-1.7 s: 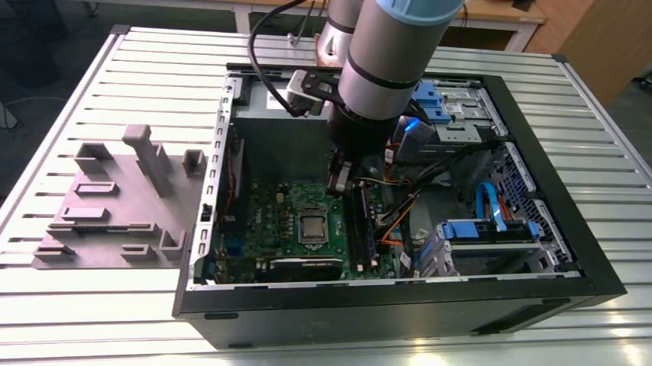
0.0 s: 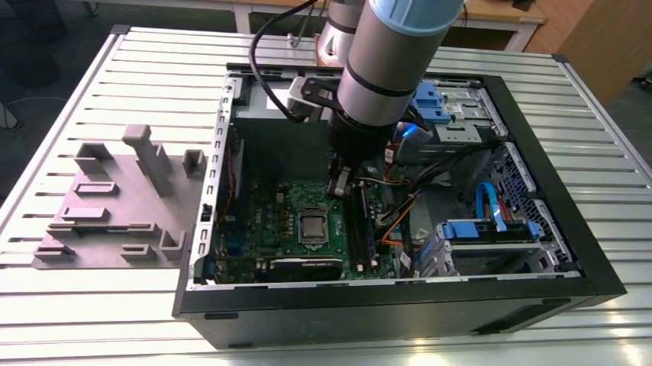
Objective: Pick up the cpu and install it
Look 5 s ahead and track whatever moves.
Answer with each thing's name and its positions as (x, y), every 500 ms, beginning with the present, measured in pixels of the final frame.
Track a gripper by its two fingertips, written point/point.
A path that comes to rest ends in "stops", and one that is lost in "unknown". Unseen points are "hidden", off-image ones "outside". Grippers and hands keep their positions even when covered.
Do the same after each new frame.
gripper: (335, 201)/(335, 201) (333, 203)/(333, 203) (333, 203)/(333, 204) (333, 204)/(333, 204) (332, 208)/(332, 208) (331, 210)/(331, 211) (331, 212)/(330, 212) (331, 212)/(331, 212) (331, 216)/(331, 216) (332, 220)/(332, 220) (332, 223)/(332, 223)

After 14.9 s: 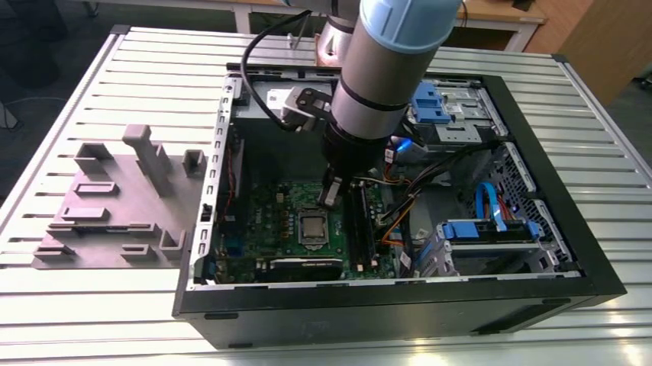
metal CPU socket lever: (329, 199) (329, 201) (329, 203) (329, 204) (329, 206) (329, 207) (329, 209) stops
gripper: (330, 211)/(330, 211) (331, 211)/(331, 211) (331, 214)/(331, 214) (331, 216)/(331, 216) (332, 218)/(332, 218) (332, 220)/(332, 220) (332, 222)/(332, 222) (332, 222)/(332, 222) (332, 224)/(332, 224) stops

